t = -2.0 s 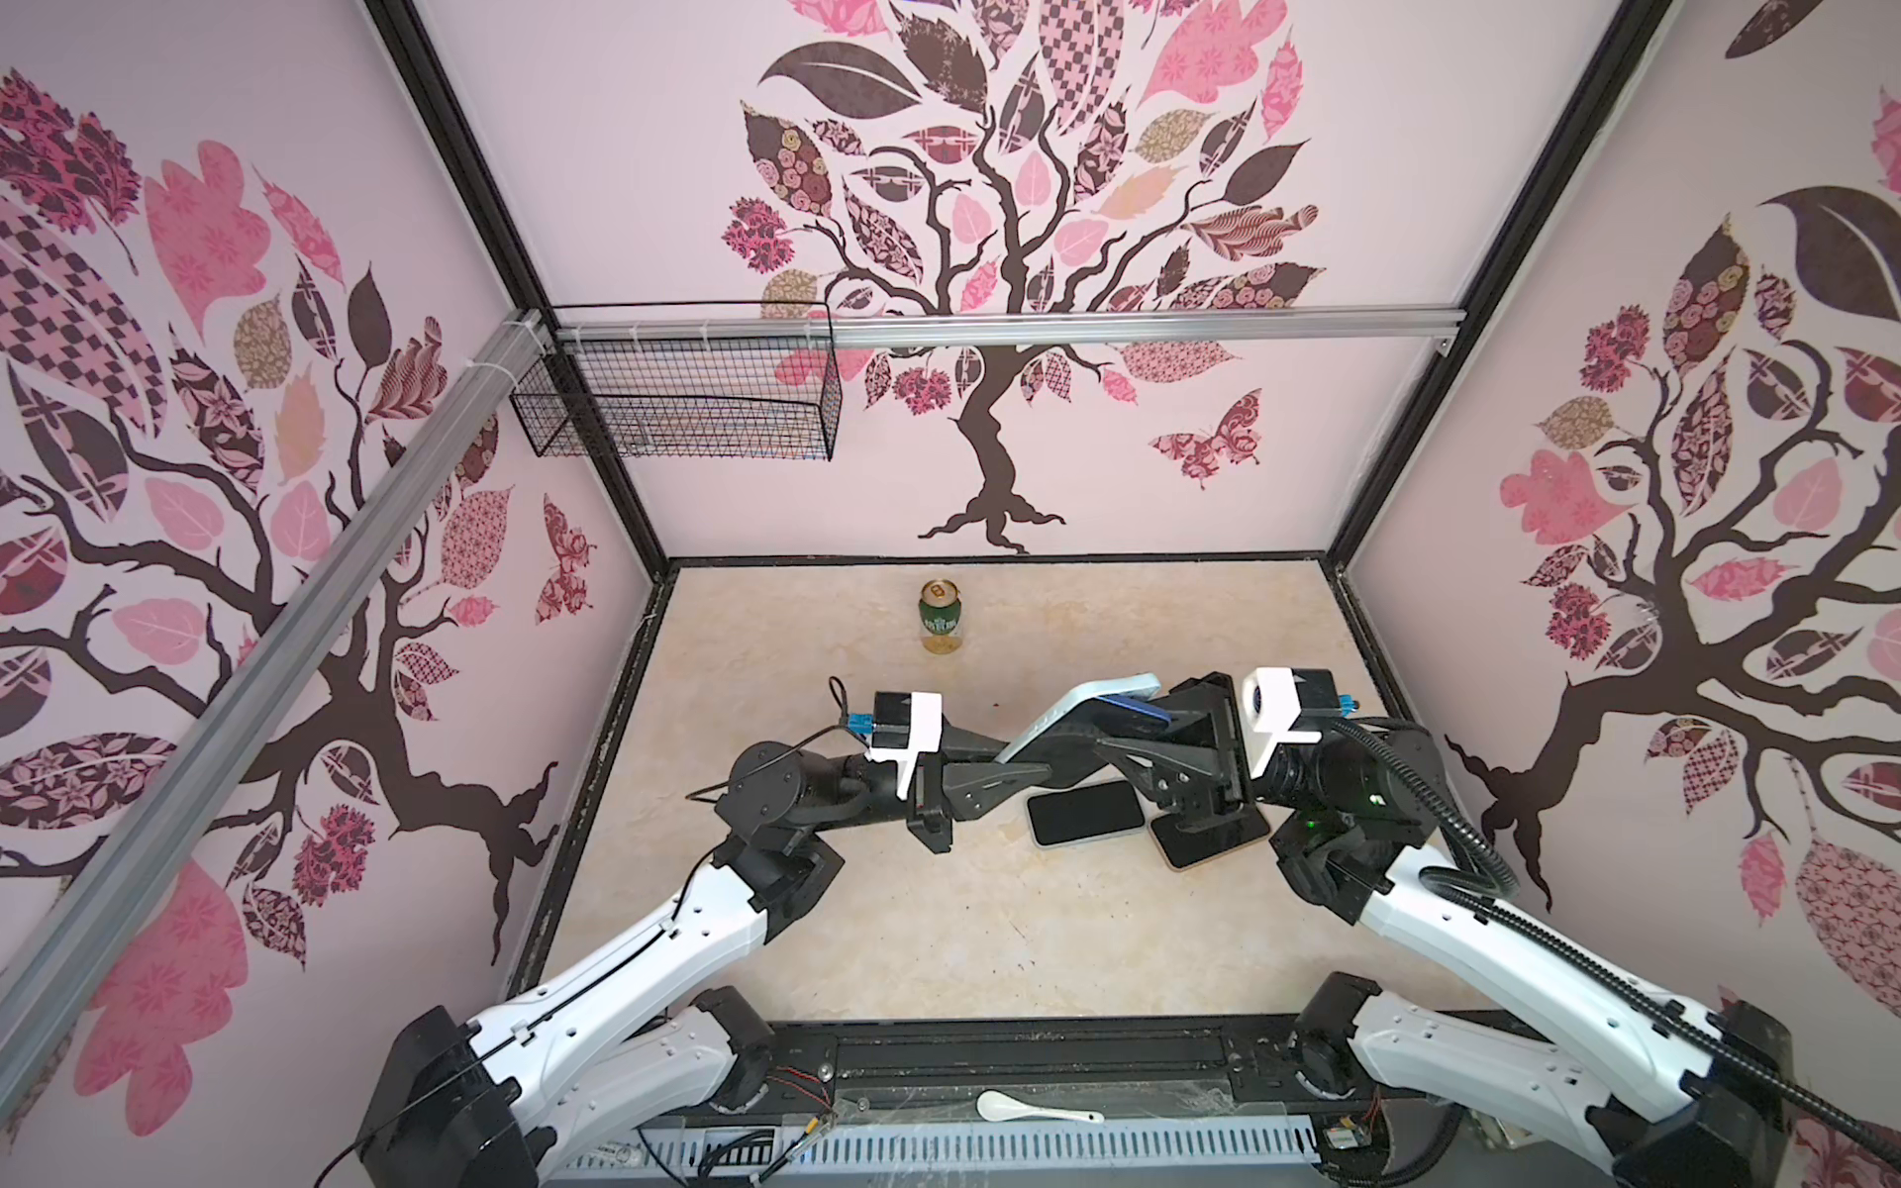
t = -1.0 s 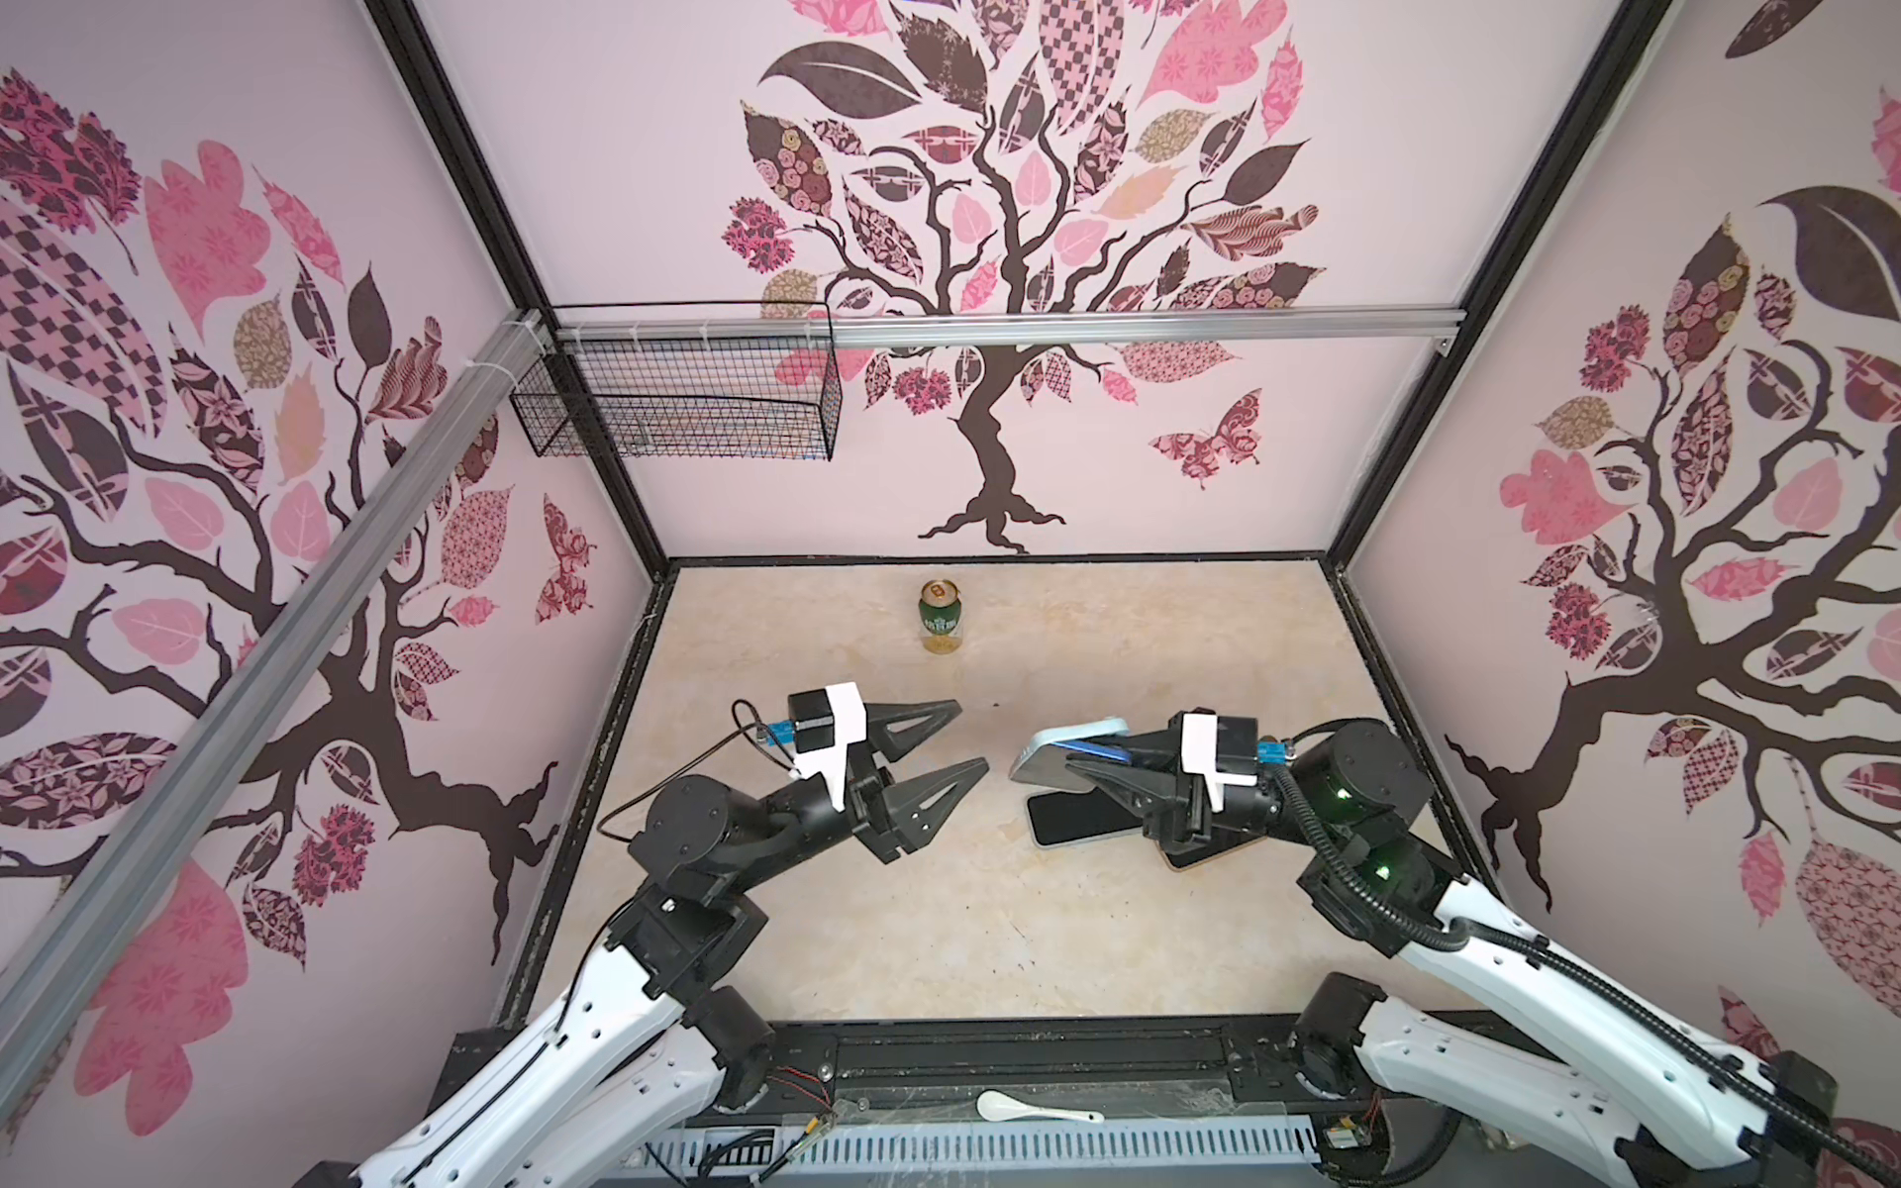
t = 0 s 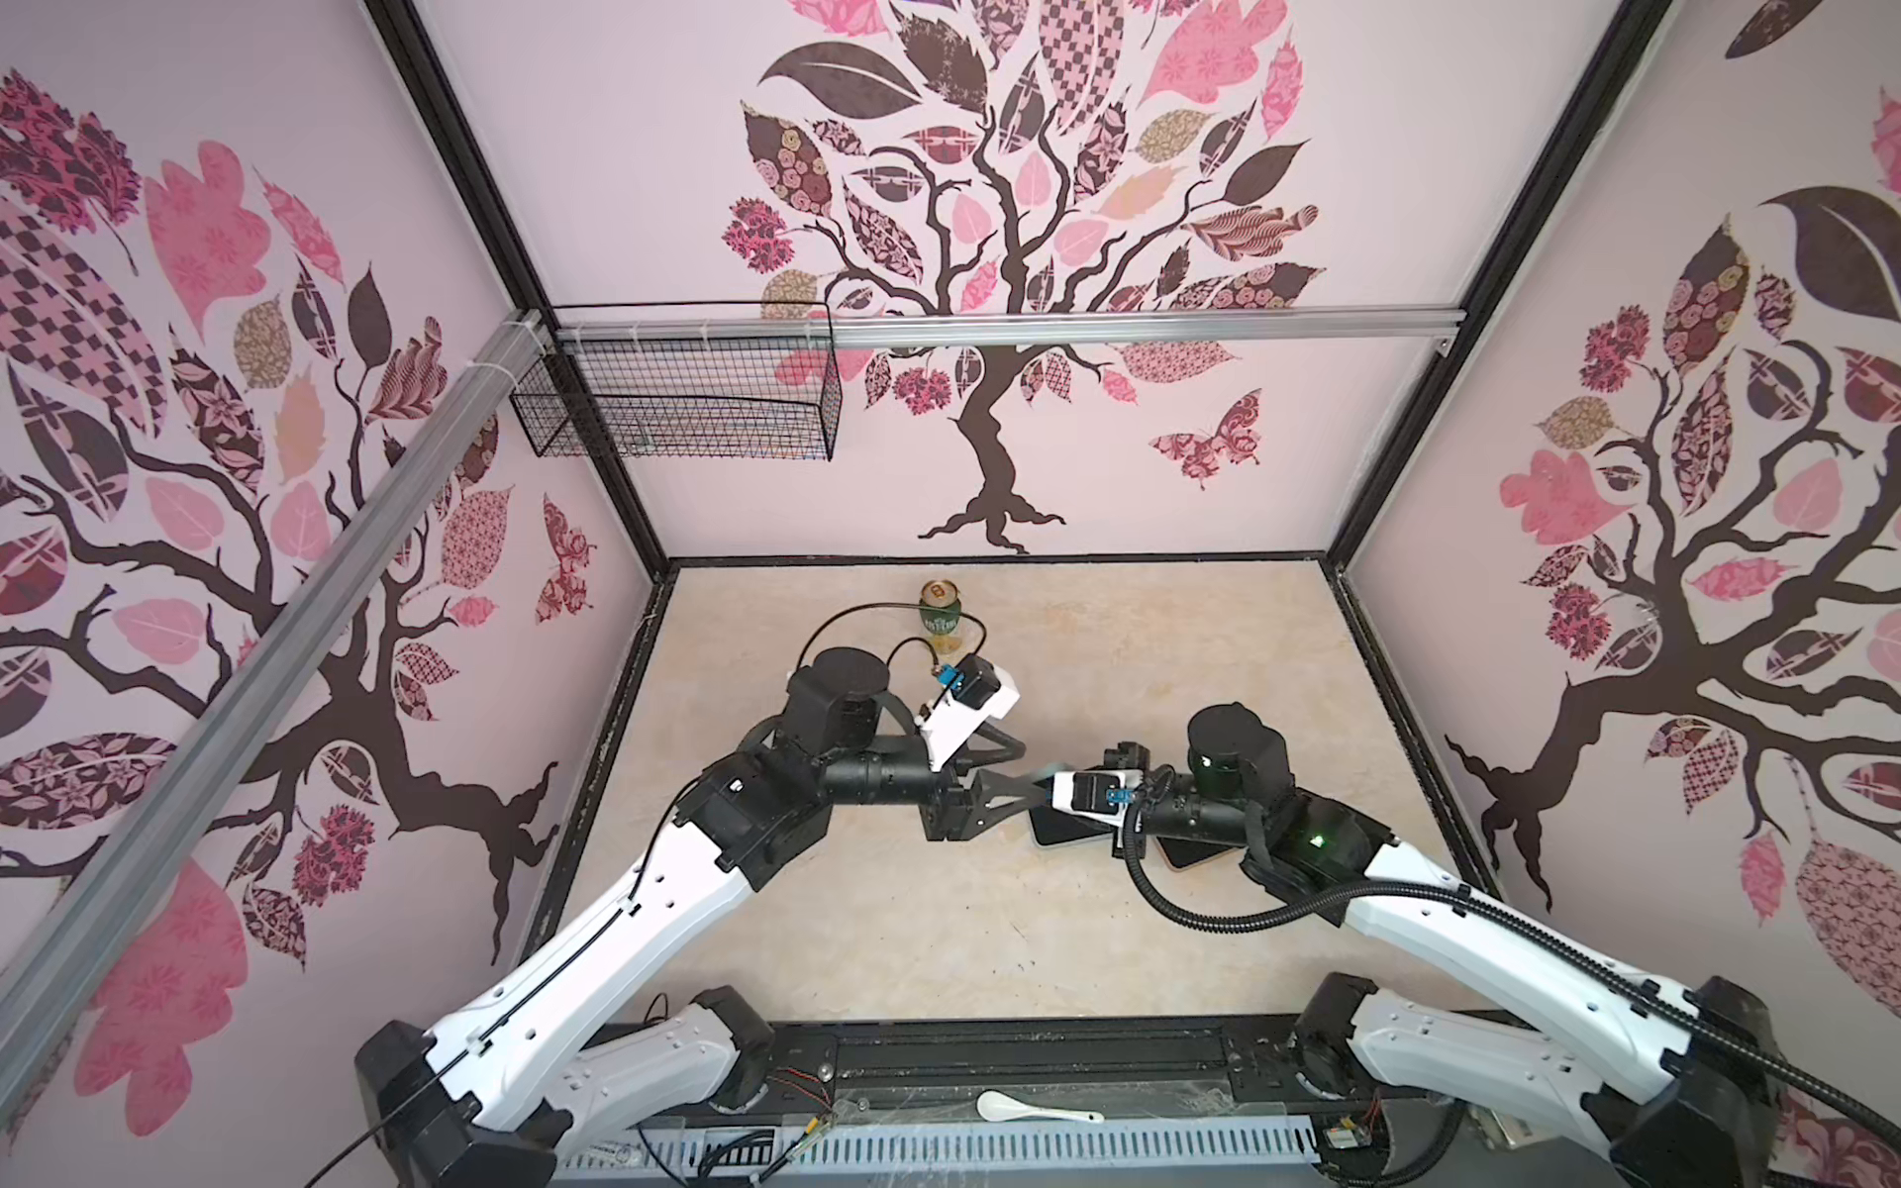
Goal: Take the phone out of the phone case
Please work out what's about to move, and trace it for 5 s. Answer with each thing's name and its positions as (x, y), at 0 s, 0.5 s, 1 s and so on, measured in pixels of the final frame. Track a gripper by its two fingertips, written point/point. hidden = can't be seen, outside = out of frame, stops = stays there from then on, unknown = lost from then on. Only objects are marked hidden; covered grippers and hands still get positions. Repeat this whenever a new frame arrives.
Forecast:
light blue phone case: (1058, 781) (1058, 781) (1058, 781) (1043, 781) (984, 761) (921, 740) (858, 719) (861, 733) (850, 744) (838, 754) (841, 757)
black phone with blue edges: (1069, 796) (1069, 796) (1069, 796) (1058, 802) (1040, 802) (1022, 802) (1004, 802) (1043, 782) (992, 790) (936, 799) (927, 799)
robot's left gripper: (1023, 749)/(1042, 793) (1028, 747)/(1048, 788) (1035, 754)/(1051, 786) (1034, 770)/(1036, 775) (1009, 747)/(1010, 750) (943, 706)/(946, 709) (840, 699)/(843, 701) (847, 711)/(850, 713) (826, 725)/(829, 726) stops
robot's right gripper: (1035, 797)/(1036, 786) (1034, 799)/(1035, 789) (1033, 803)/(1033, 793) (1029, 808)/(1029, 798) (1026, 817)/(1026, 807) (1028, 838)/(1028, 828) (992, 772)/(996, 770) (1047, 750)/(1051, 752) (964, 756)/(969, 758) (932, 766)/(936, 769) (923, 768)/(928, 771)

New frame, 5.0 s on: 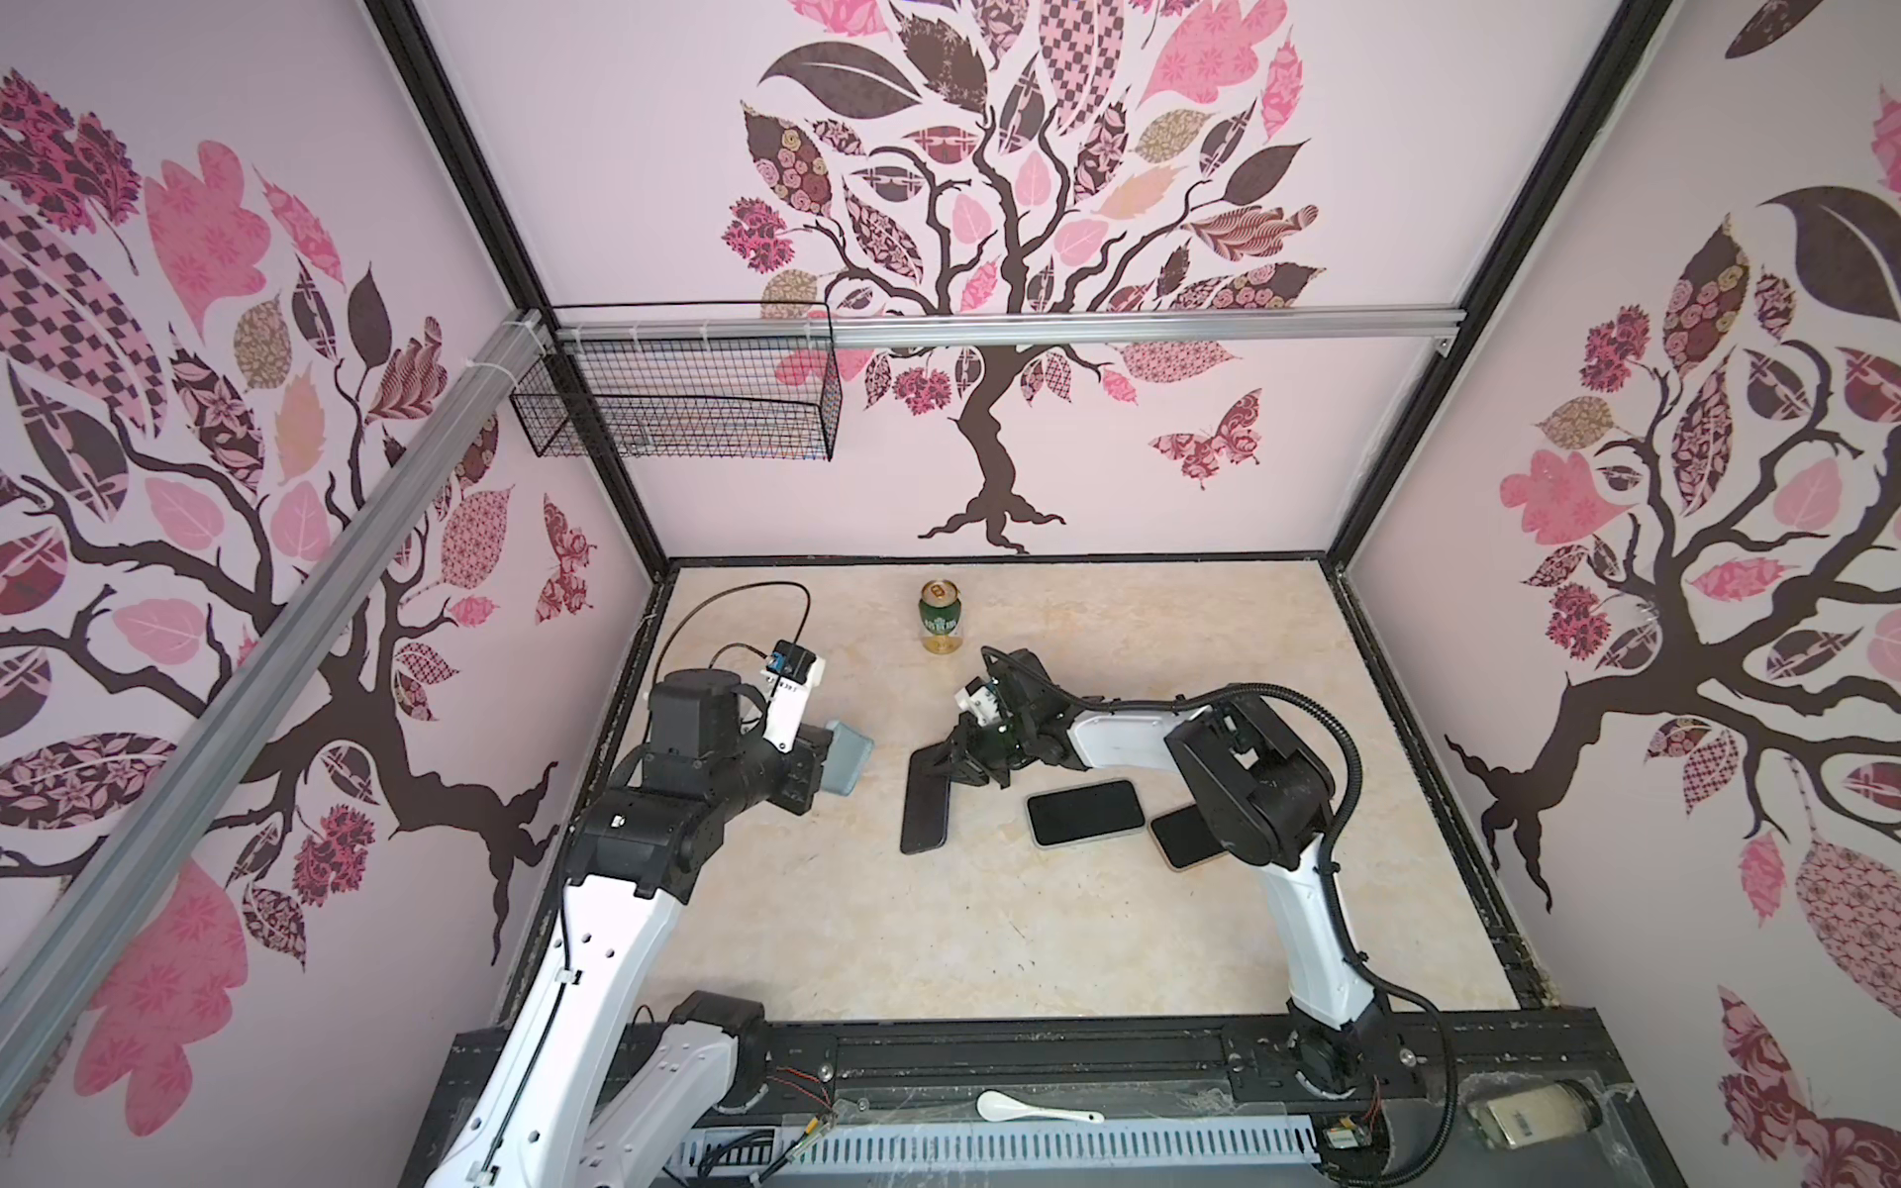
light blue phone case: (841, 757) (841, 759) (841, 761) (867, 762) (933, 775) (977, 801) (977, 808) (977, 808) (977, 803) (992, 773) (1010, 733)
robot's left gripper: (824, 734)/(827, 735) (824, 734)/(826, 735) (824, 735)/(827, 736) (838, 739)/(840, 740) (910, 738)/(912, 740) (947, 761)/(948, 763) (947, 767)/(948, 769) (948, 767)/(949, 769) (945, 763)/(947, 767) (898, 728)/(932, 757) (868, 738)/(919, 747)
robot's right gripper: (923, 768)/(928, 771) (918, 765)/(929, 772) (921, 766)/(936, 777) (973, 751)/(1002, 763) (1032, 702)/(1063, 670) (1018, 778)/(1036, 728) (1001, 793)/(1009, 749) (996, 798)/(1001, 769) (998, 785)/(998, 784) (1013, 764)/(1013, 763) (1056, 729)/(1057, 729)

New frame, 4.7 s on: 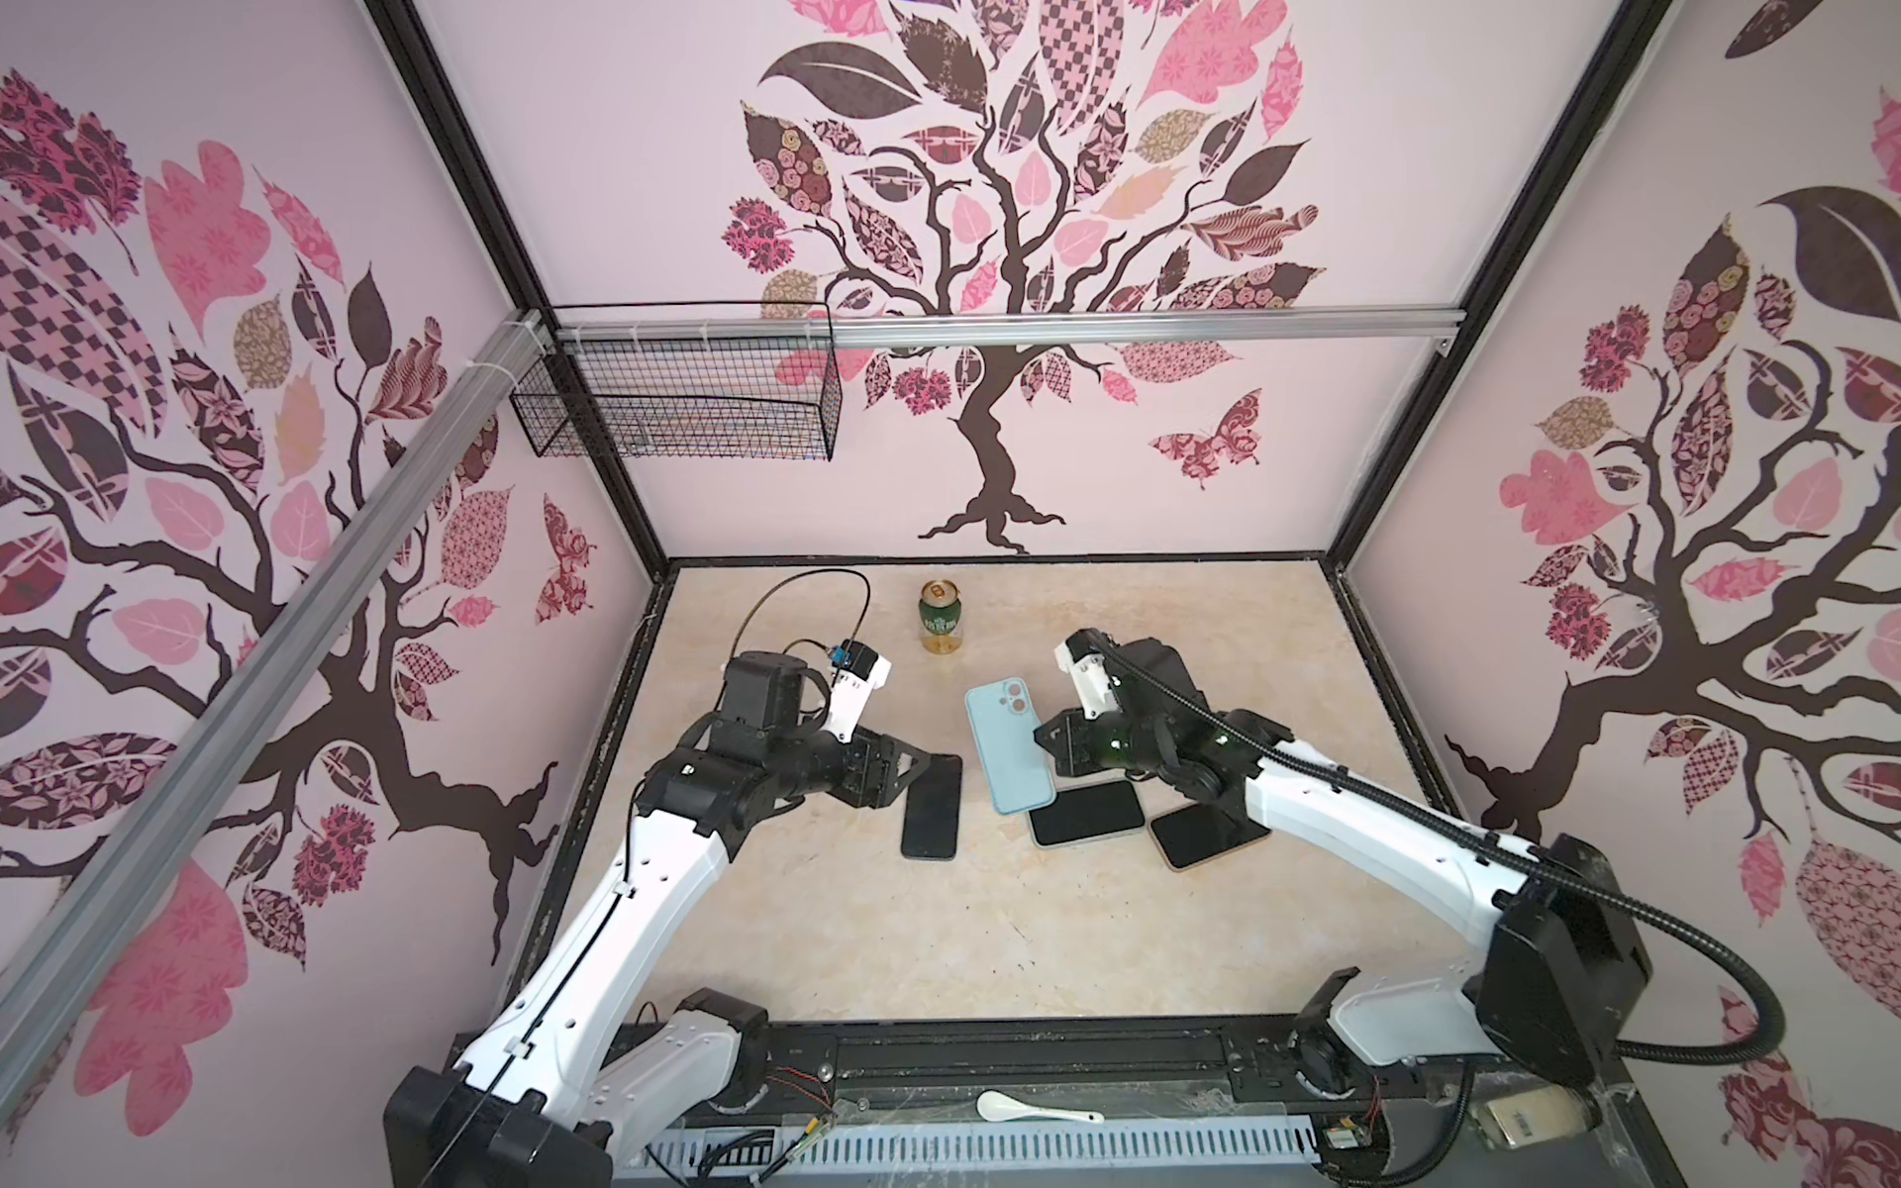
light blue phone case: (1010, 745) (1010, 722) (950, 704) stops
robot's left gripper: (886, 741)/(927, 759) (838, 731)/(902, 721) (820, 736)/(877, 716) (794, 743)/(859, 715) (798, 735)/(862, 711) (807, 736)/(870, 715) (808, 736)/(871, 718) (871, 747)/(940, 751) (969, 781)/(1036, 798) (980, 787)/(1046, 799) (958, 787)/(1023, 794)
robot's right gripper: (1034, 736)/(1034, 735) (1034, 718)/(1034, 718) (974, 696)/(975, 696) (963, 695)/(964, 695) (963, 694)/(964, 694) (964, 700)/(964, 700) (958, 691)/(970, 697) (995, 700)/(1030, 709) (1109, 753)/(1156, 766) (1107, 770)/(1152, 780) (1096, 780)/(1137, 791)

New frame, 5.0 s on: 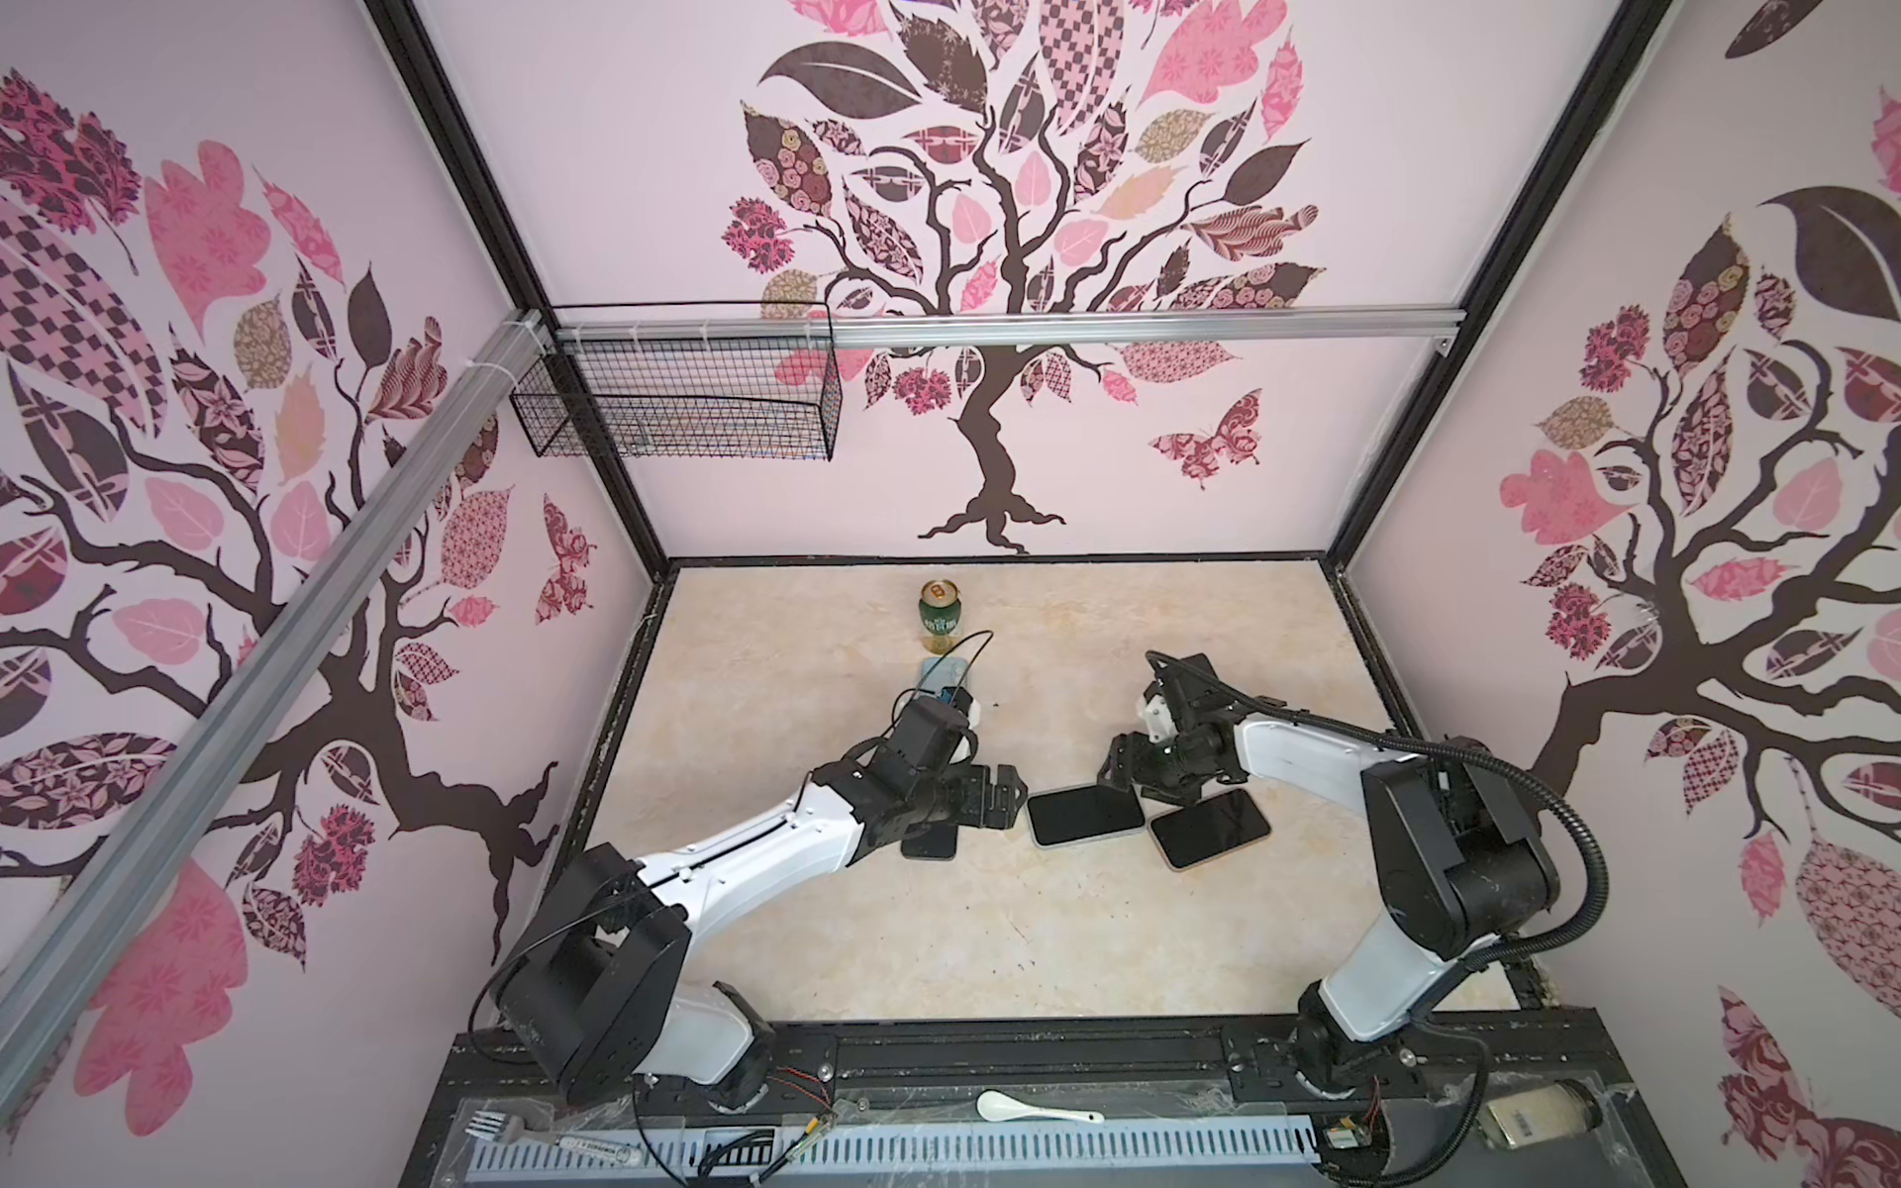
black phone in white case: (1084, 811) (1046, 820) (1037, 817) (1037, 817) (1037, 817) (1037, 817) (1037, 821) (1034, 827) (1044, 818) (1053, 812) (1059, 805)
robot's left gripper: (959, 787)/(1025, 793) (959, 799)/(1021, 811) (968, 808)/(1029, 842) (987, 797)/(1040, 840) (986, 798)/(1037, 841) (992, 807)/(1042, 853) (990, 822)/(1034, 866) (992, 830)/(1032, 867) (1004, 833)/(1052, 857) (1020, 829)/(1068, 848) (1028, 825)/(1075, 845)
robot's right gripper: (1097, 780)/(1138, 790) (1055, 774)/(1087, 788) (1105, 732)/(1139, 746) (1122, 756)/(1159, 768) (1125, 758)/(1162, 769) (1125, 759)/(1162, 770) (1125, 763)/(1162, 774) (1123, 770)/(1157, 784) (1107, 783)/(1134, 807) (1085, 780)/(1102, 803) (1080, 778)/(1089, 789)

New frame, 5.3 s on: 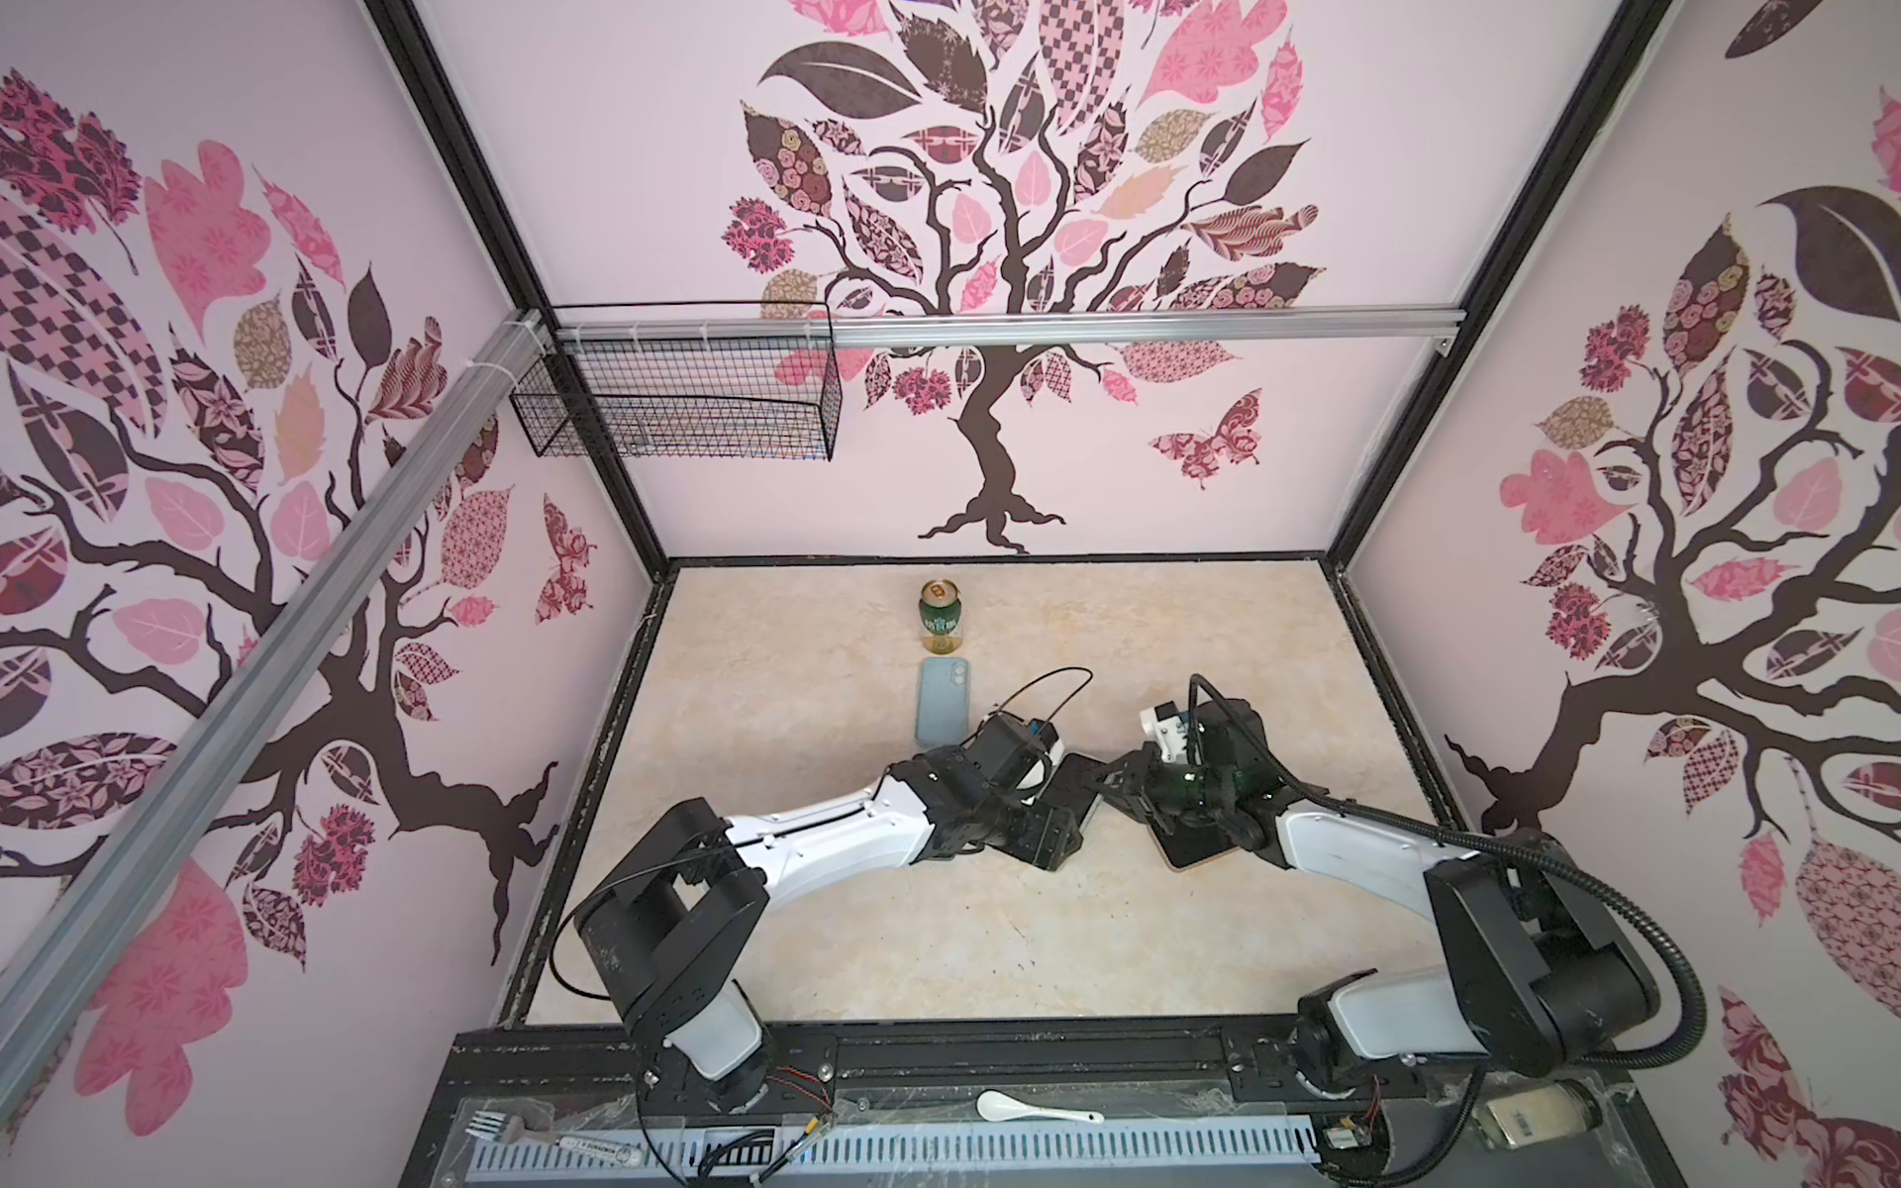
black phone in white case: (1060, 802) (1084, 749) (1097, 701) (1094, 671) (1080, 683) (1066, 708) (1066, 701) (1064, 696) (1067, 691) (1053, 682) (1028, 692)
robot's left gripper: (1029, 823)/(1076, 842) (1019, 775)/(1081, 801) (974, 717)/(1030, 737) (965, 701)/(1000, 730) (985, 718)/(1008, 753) (1026, 744)/(1036, 773) (1032, 749)/(1037, 768) (1035, 749)/(1038, 759) (1037, 738)/(1039, 745) (1030, 736)/(1033, 741) (1002, 719)/(1008, 724)
robot's right gripper: (1082, 781)/(1086, 786) (1093, 727)/(1097, 730) (1121, 676)/(1126, 676) (1124, 629)/(1126, 626) (1112, 647)/(1109, 642) (1095, 670)/(1091, 664) (1095, 663)/(1091, 656) (1092, 660)/(1088, 655) (1105, 656)/(1102, 650) (1116, 664)/(1103, 634) (1113, 657)/(1151, 619)

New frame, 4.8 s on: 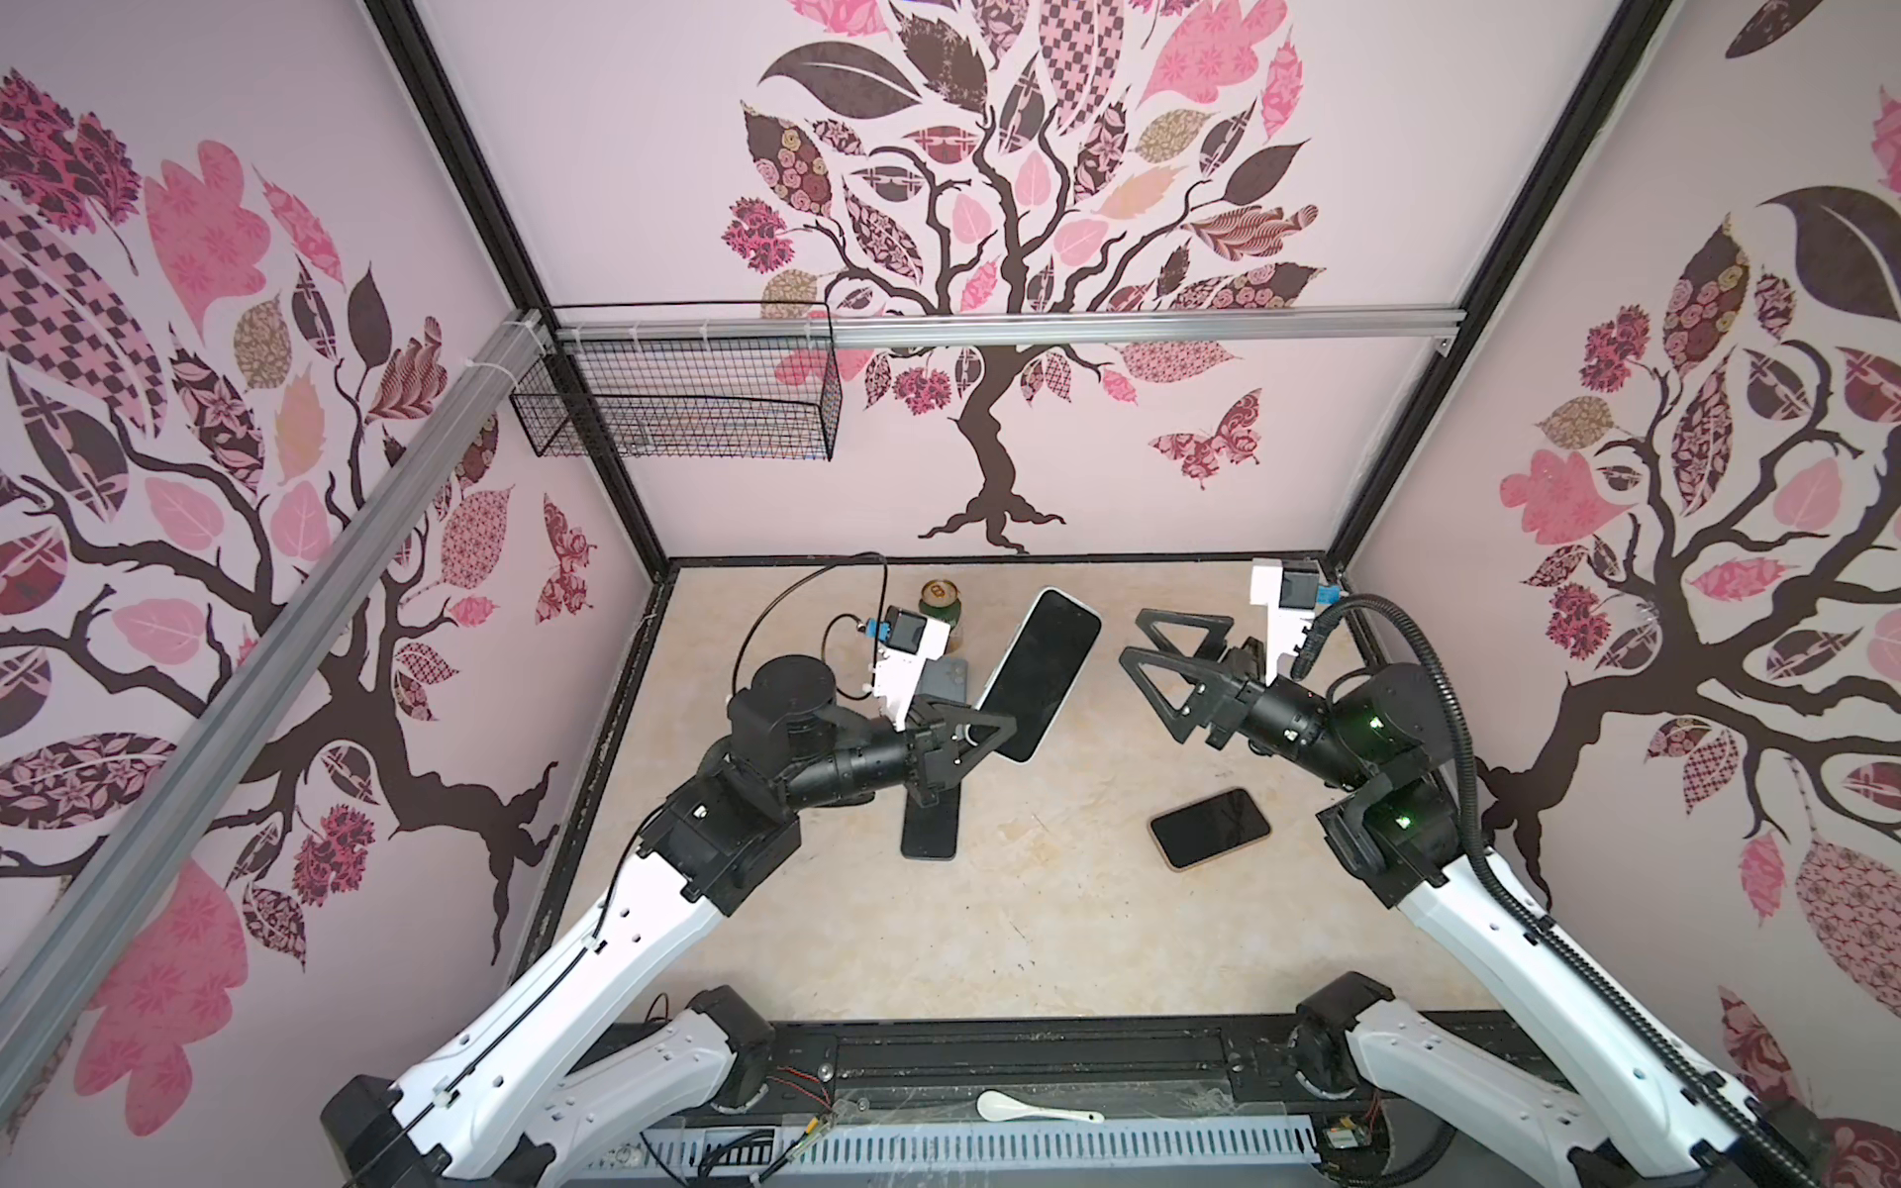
black phone in white case: (1037, 674) (1016, 719) (1001, 731) (998, 769) (1008, 801) (1017, 833) (1016, 846) (1016, 849) (1013, 849) (1008, 839) (1004, 829)
robot's left gripper: (1009, 721)/(1015, 725) (987, 752)/(993, 756) (969, 766)/(975, 771) (957, 792)/(962, 799) (949, 821)/(952, 831) (967, 847)/(968, 857) (963, 850)/(965, 861) (962, 853)/(964, 863) (962, 849)/(963, 860) (959, 823)/(960, 833) (961, 815)/(961, 825)
robot's right gripper: (1124, 654)/(1140, 613) (1104, 692)/(1151, 645) (1092, 747)/(1120, 692) (1088, 771)/(1094, 722) (1086, 823)/(1077, 776) (1091, 855)/(1080, 816) (1091, 867)/(1082, 840) (1087, 864)/(1081, 847) stops

